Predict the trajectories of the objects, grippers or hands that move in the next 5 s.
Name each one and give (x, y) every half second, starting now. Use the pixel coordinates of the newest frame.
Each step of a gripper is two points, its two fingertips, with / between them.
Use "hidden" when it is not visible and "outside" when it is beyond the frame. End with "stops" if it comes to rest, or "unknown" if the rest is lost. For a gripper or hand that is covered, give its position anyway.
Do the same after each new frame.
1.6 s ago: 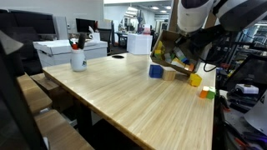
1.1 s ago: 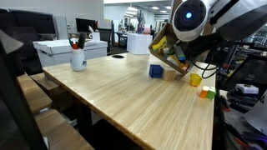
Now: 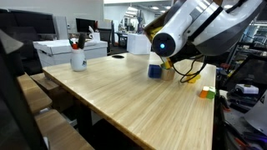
cardboard box: (168, 33) (165, 27) (161, 20) (159, 15) (159, 13) (159, 17) (159, 21) (160, 26) (163, 33) stops
long yellow brick: (157, 31) (147, 51) (138, 70) (131, 83) stops
yellow and green block: (156, 40) (156, 55) (155, 69) (155, 79) stops
short yellow-orange brick: (166, 64) (156, 66) (145, 68) (137, 69) (136, 69) stops
orange multicoloured block: (169, 63) hidden hidden hidden hidden hidden hidden (153, 63) stops
large blue block: (155, 71) (154, 72) (152, 72) (151, 72) (151, 72) stops
wooden cube: (167, 74) (166, 74) (165, 73) (164, 73) (164, 72) (162, 73) (161, 73) stops
robot gripper: (169, 32)/(169, 30) (167, 27)/(166, 25) (165, 22)/(164, 20) (163, 18)/(163, 16) (163, 16)/(162, 14) (162, 19)/(162, 17) (161, 22)/(161, 20) (161, 26)/(161, 24) (162, 31)/(163, 30) (164, 33)/(165, 32) (164, 32)/(166, 31)

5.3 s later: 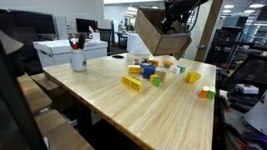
cardboard box: (163, 32) (170, 29) (179, 28) (189, 28) (195, 33) (195, 44) (193, 51) (186, 52) (179, 52) (175, 53) (175, 55)
robot gripper: (164, 32)/(166, 30) (174, 25)/(176, 24) (185, 20)/(186, 19) (195, 18)/(196, 17) (199, 23)/(200, 22) (199, 35)/(200, 34) (197, 43)/(198, 41) (191, 44)/(192, 43) (184, 46)/(185, 44) (181, 47)/(182, 46) (180, 49)/(182, 47)

